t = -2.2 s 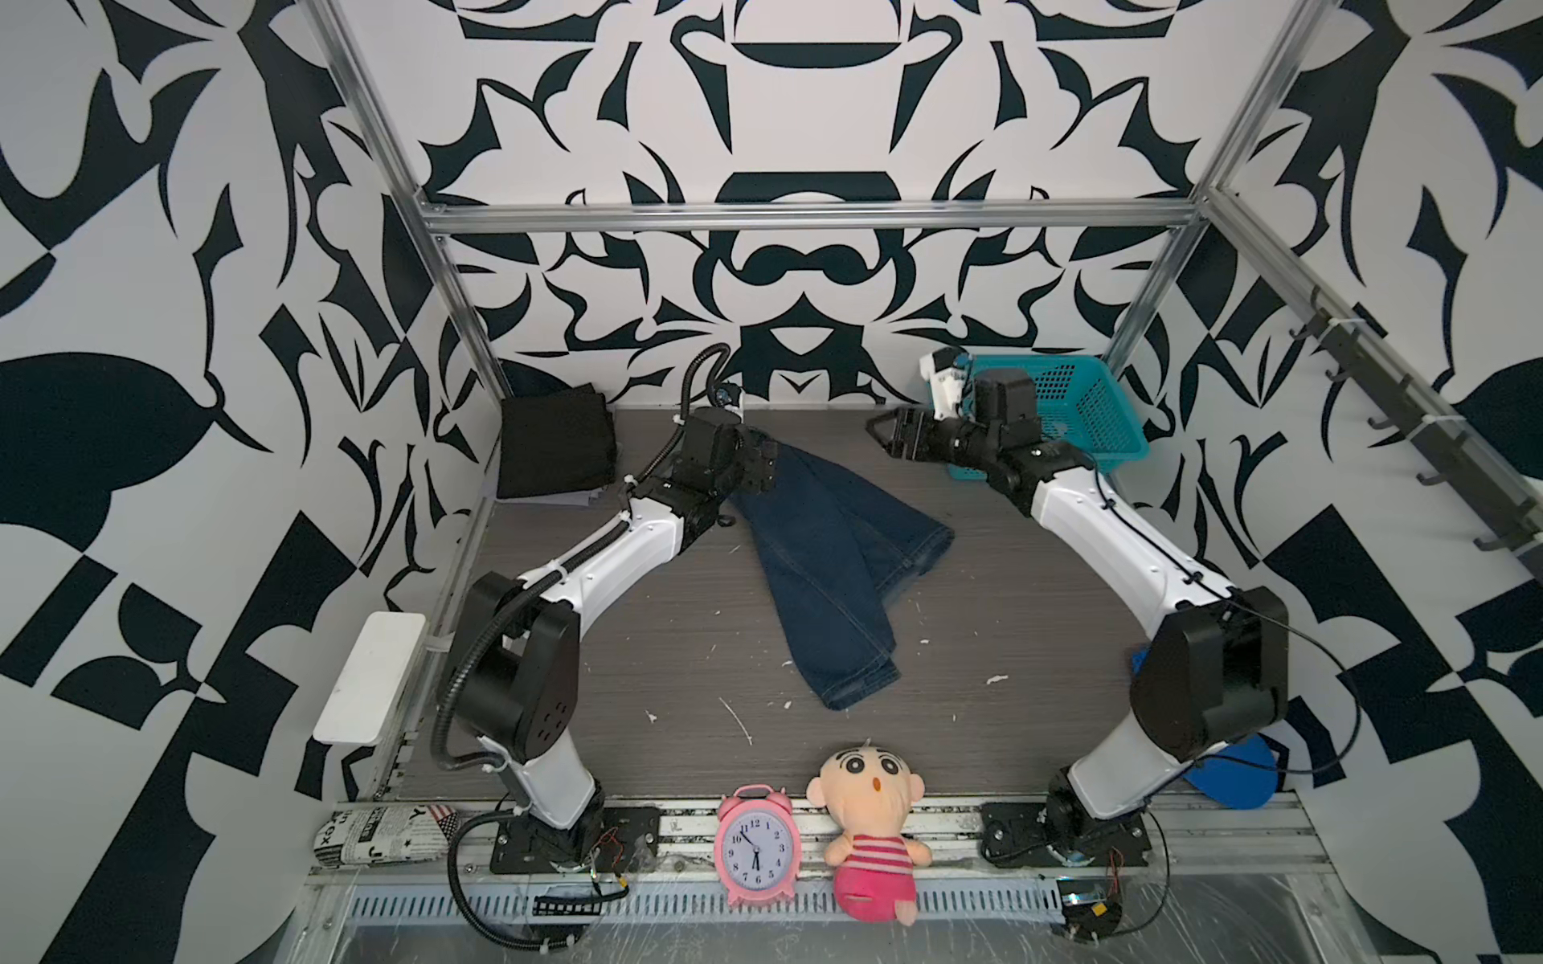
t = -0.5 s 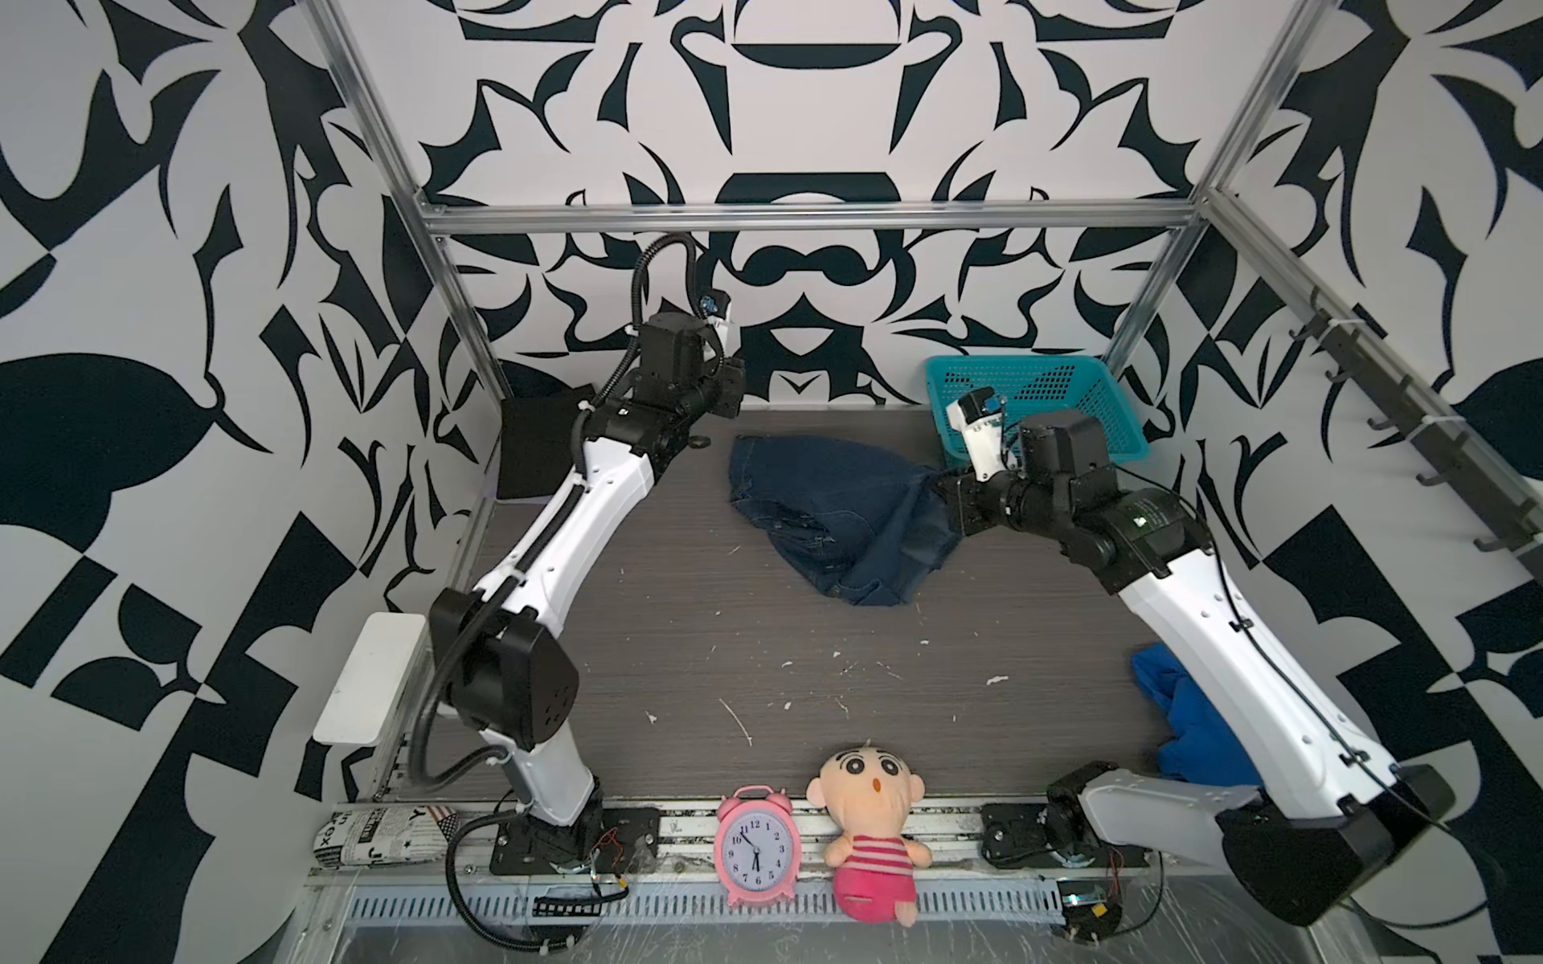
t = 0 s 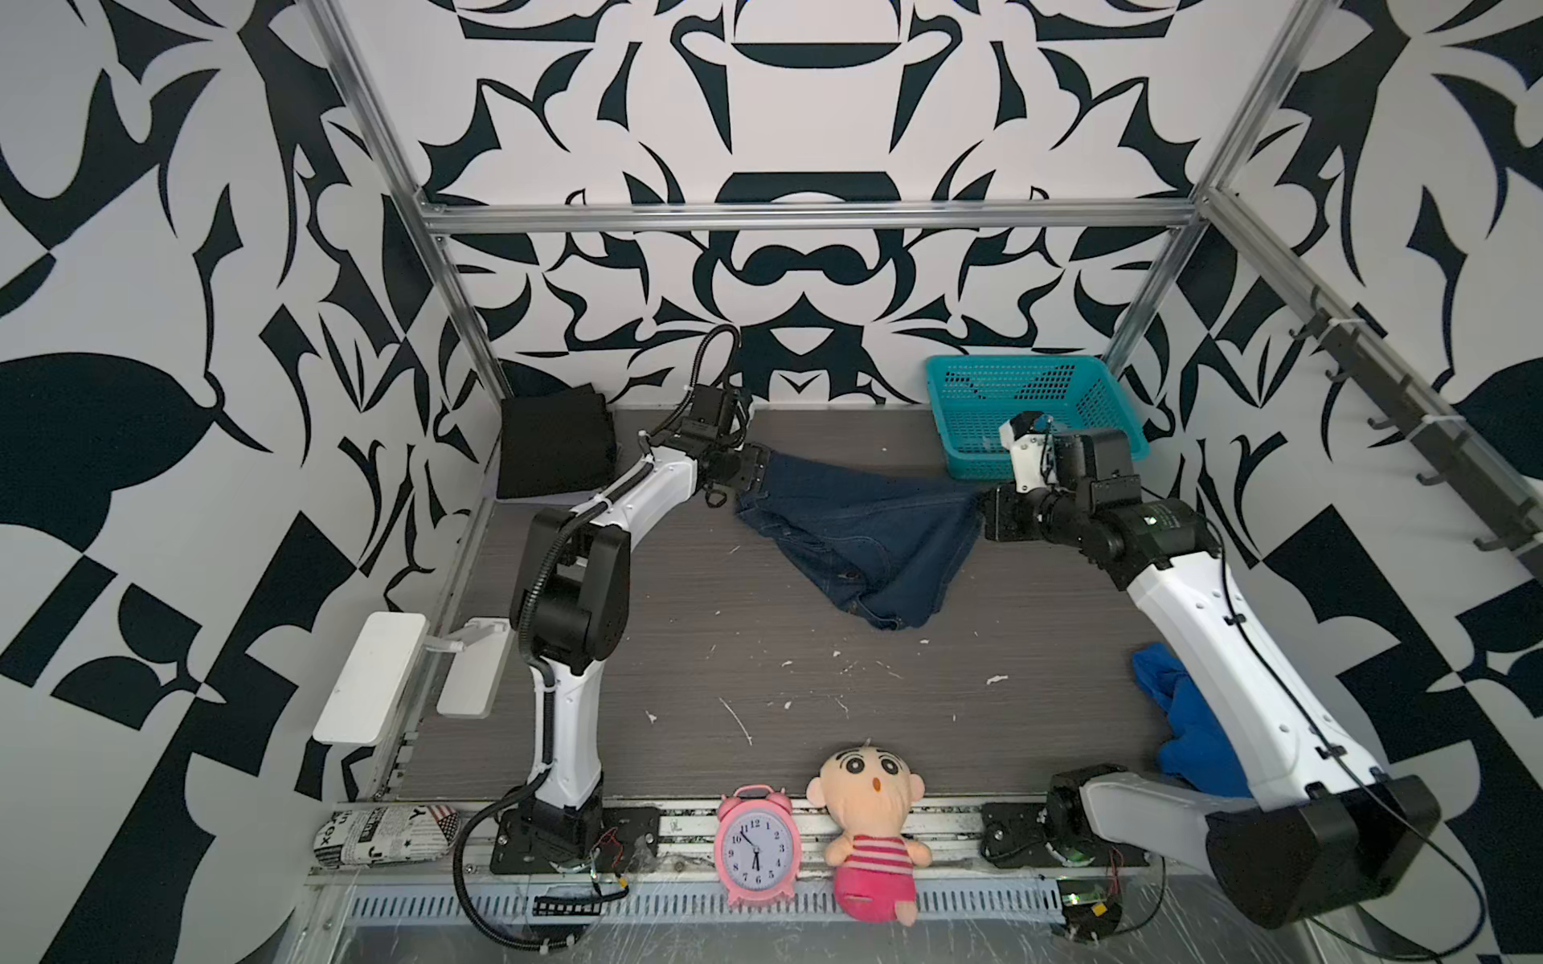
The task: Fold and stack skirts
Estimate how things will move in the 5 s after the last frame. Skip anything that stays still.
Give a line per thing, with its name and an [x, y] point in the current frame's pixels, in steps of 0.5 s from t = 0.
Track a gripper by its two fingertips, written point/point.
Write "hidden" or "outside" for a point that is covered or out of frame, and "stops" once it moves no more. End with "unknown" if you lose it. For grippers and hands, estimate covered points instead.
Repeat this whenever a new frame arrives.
blue denim skirt: [865, 530] [863, 535] [847, 499] [848, 467] [847, 526] [842, 553] [838, 567] [834, 578] [834, 578] [822, 533] [858, 524]
left gripper: [757, 489]/[762, 477] [750, 487]/[752, 477] [726, 425]/[728, 415] [678, 416]/[679, 404] [670, 436]/[672, 424] [704, 463]/[706, 451] [745, 491]/[748, 479] [778, 514]/[780, 502] [774, 518]/[776, 509] [721, 455]/[721, 443] [700, 459]/[699, 447]
right gripper: [981, 511]/[981, 501] [976, 521]/[976, 511] [988, 492]/[988, 483] [1051, 458]/[1049, 446] [1023, 428]/[1023, 415] [990, 434]/[990, 422] [963, 448]/[963, 438] [941, 460]/[941, 450] [943, 458]/[943, 448] [984, 455]/[984, 446] [1063, 443]/[1061, 432]

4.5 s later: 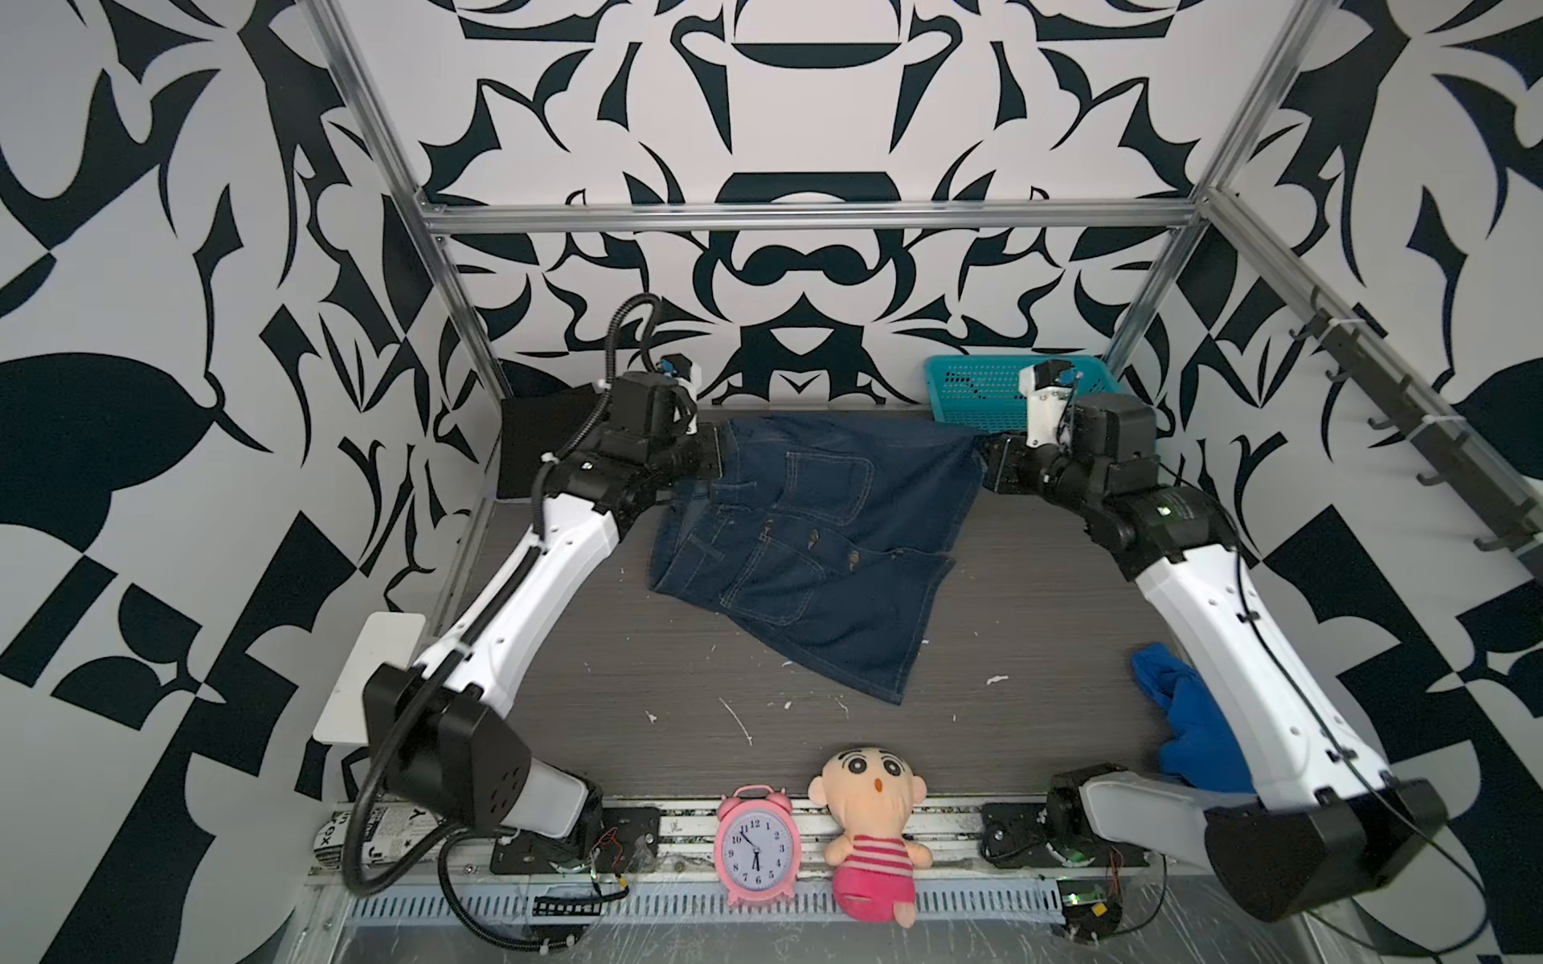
blue denim skirt: [822, 533] [858, 524] [858, 527] [813, 537] [813, 537] [813, 537] [812, 536] [811, 534] [810, 537] [809, 551] [801, 536]
left gripper: [721, 455]/[721, 443] [700, 459]/[699, 447] [677, 457]/[674, 441] [649, 439]/[641, 412] [694, 554]/[692, 523] [702, 636]/[692, 615] [696, 619]/[690, 602] [691, 602]/[688, 589] [686, 595]/[686, 585] [681, 602]/[681, 592] [677, 518]/[677, 509]
right gripper: [984, 455]/[984, 446] [1063, 443]/[1061, 432] [1031, 405]/[1028, 390] [890, 386]/[885, 359] [921, 569]/[914, 542] [926, 670]/[928, 643] [929, 653]/[931, 632] [933, 636]/[933, 621] [938, 626]/[938, 616] [947, 616]/[947, 606] [937, 504]/[937, 494]

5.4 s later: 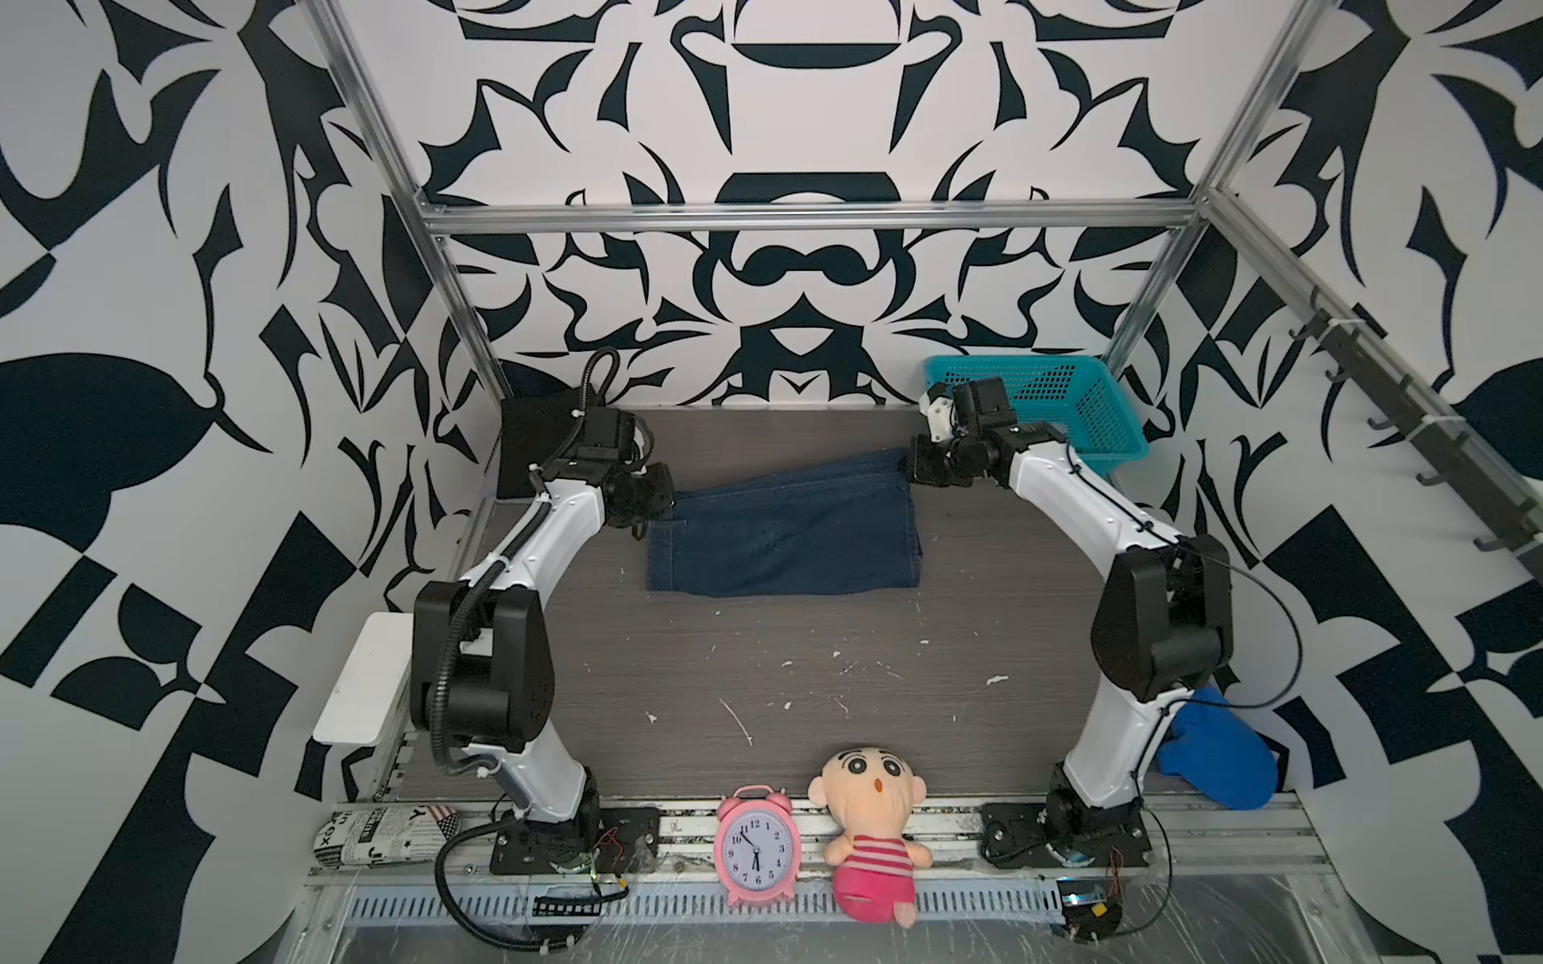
blue denim skirt: [793, 533] [792, 521] [798, 521] [797, 521] [795, 521] [793, 521] [793, 518] [764, 516] [776, 518] [794, 516] [802, 518]
left gripper: [673, 499]/[673, 489] [669, 474]/[667, 457] [674, 487]/[671, 461] [686, 528]/[686, 504] [678, 523]/[678, 500] [670, 518]/[670, 496] [673, 528]/[673, 516] [651, 496]/[651, 487] [707, 468]/[709, 459] [749, 453]/[754, 443] [772, 455]/[777, 445]
right gripper: [907, 465]/[907, 455] [895, 435]/[894, 419] [884, 460]/[883, 437] [875, 534]/[875, 514] [881, 550]/[881, 533] [887, 566]/[887, 552] [885, 562]/[885, 552] [868, 571]/[868, 562] [856, 573]/[856, 564] [871, 523]/[869, 506] [871, 524]/[871, 511]

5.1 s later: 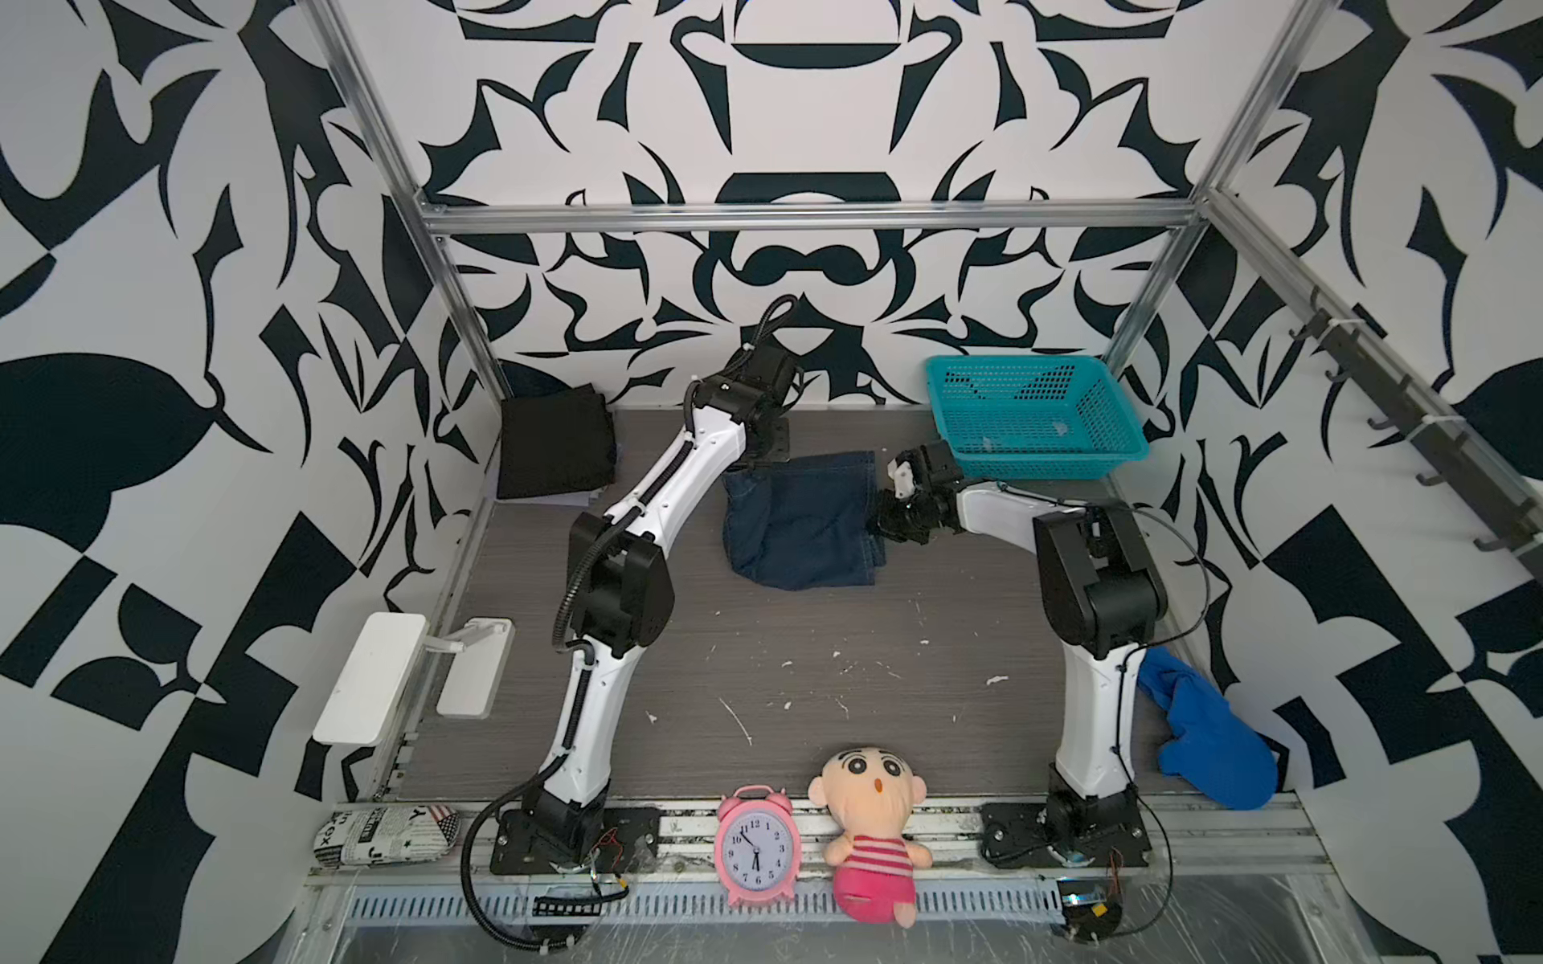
left gripper: [776, 455]/[781, 446] [813, 468]/[817, 458] [808, 466]/[814, 450] [784, 451]/[788, 424] [791, 509]/[798, 487] [803, 542]/[810, 521] [791, 543]/[797, 523] [755, 536]/[757, 513] [755, 540]/[755, 512] [758, 529]/[759, 502] [761, 516]/[763, 489]
right gripper: [870, 528]/[870, 516] [868, 528]/[868, 516] [874, 515]/[872, 501] [885, 494]/[878, 477] [849, 518]/[844, 494] [846, 511]/[841, 492] [846, 507]/[843, 495] [850, 487]/[848, 478] [873, 476]/[871, 466] [865, 491]/[865, 480] [860, 490]/[857, 476]

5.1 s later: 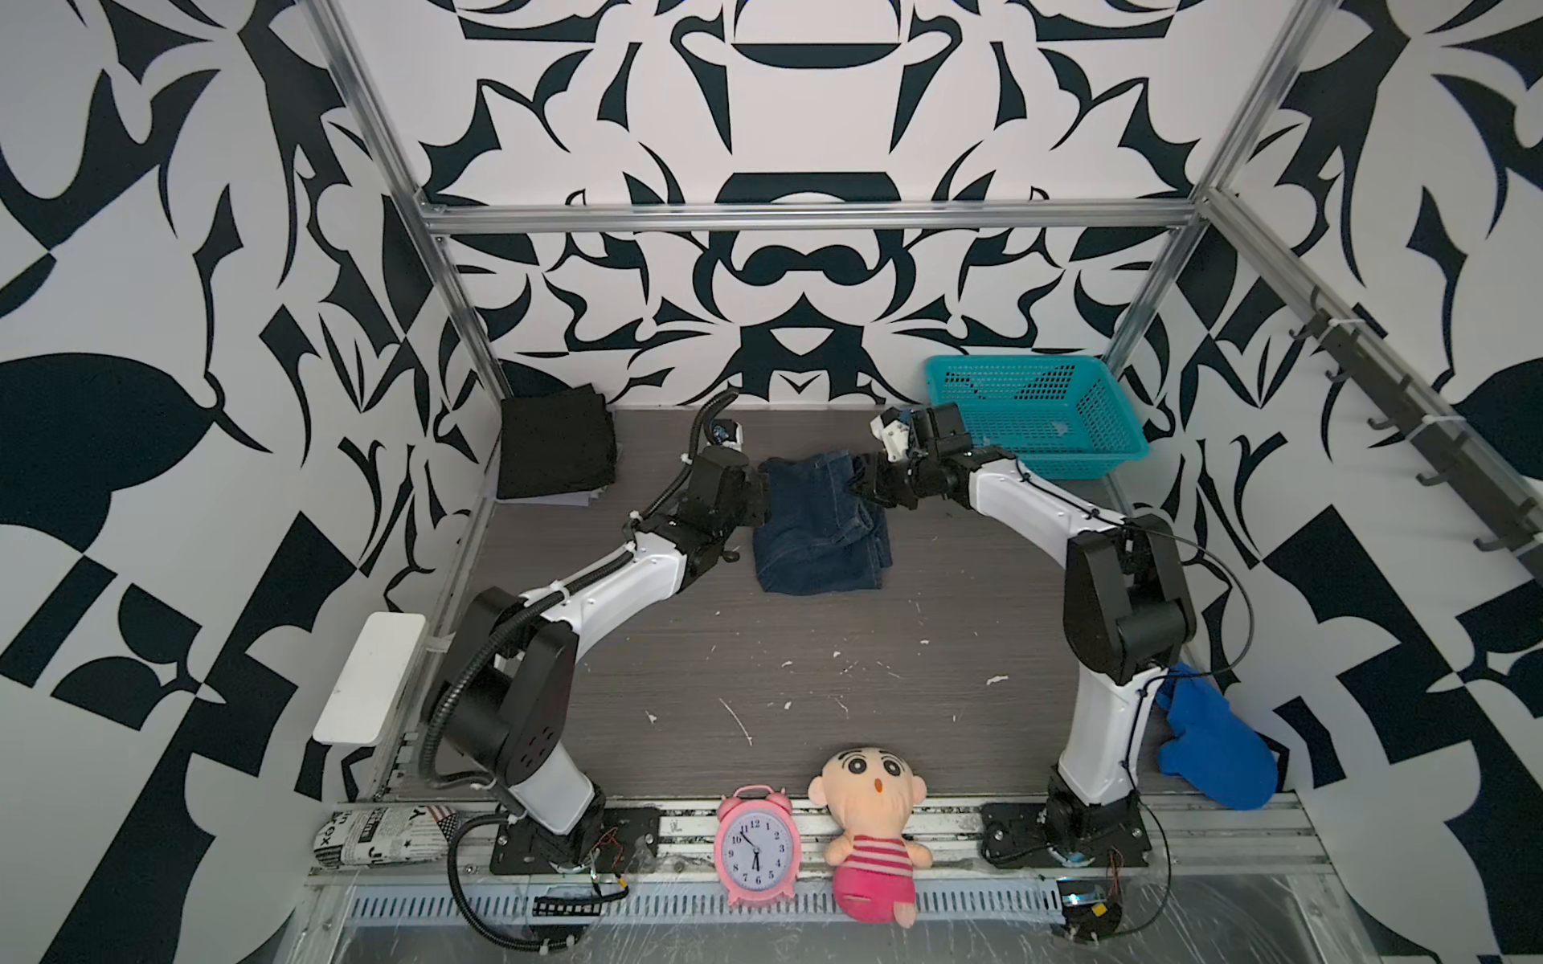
blue denim skirt: [820, 523] [822, 523] [822, 524] [820, 526] [817, 528] [819, 528] [811, 524] [766, 509] [686, 472] [613, 418] [599, 392]
left gripper: [762, 513]/[764, 487] [782, 510]/[789, 486] [784, 542]/[790, 517] [770, 545]/[770, 517] [763, 523]/[758, 495] [779, 527]/[776, 509] [767, 516]/[768, 506] [740, 490]/[744, 480] [683, 447]/[687, 437] [622, 390]/[625, 381] [594, 371]/[597, 361]
right gripper: [858, 489]/[856, 475] [873, 514]/[870, 496] [869, 512]/[864, 495] [851, 559]/[851, 547] [851, 559]/[851, 547] [851, 556]/[851, 544] [845, 527]/[844, 511] [824, 499]/[817, 480] [805, 515]/[791, 500] stops

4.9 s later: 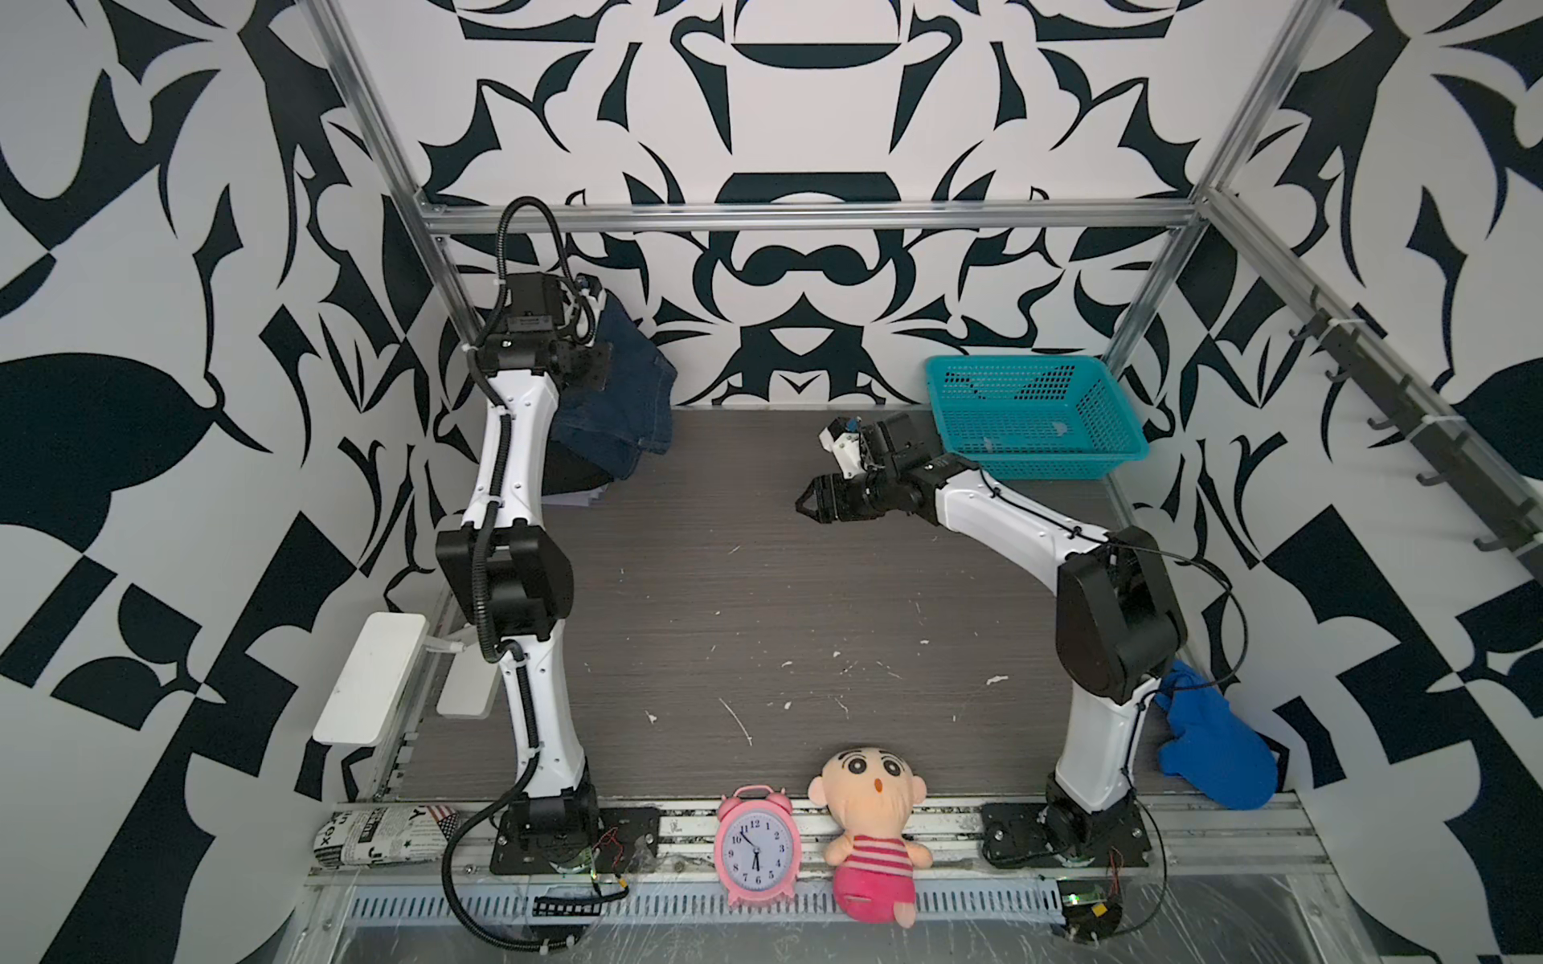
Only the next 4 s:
blue denim skirt: [607, 393] [579, 412] [570, 431] stops
left gripper: [605, 371]/[607, 361] [565, 388]/[567, 379] [549, 407]/[555, 388] [580, 407]/[585, 376] [634, 398]/[636, 359] [630, 539]/[621, 503] [618, 584]/[604, 543] [629, 576]/[617, 535] [629, 576]/[617, 535]
right gripper: [810, 521]/[796, 504] [810, 518]/[796, 501] [810, 519]/[796, 502] [816, 521]/[802, 500] [827, 523]/[813, 494] [918, 567]/[915, 526] [969, 589]/[972, 550] stops

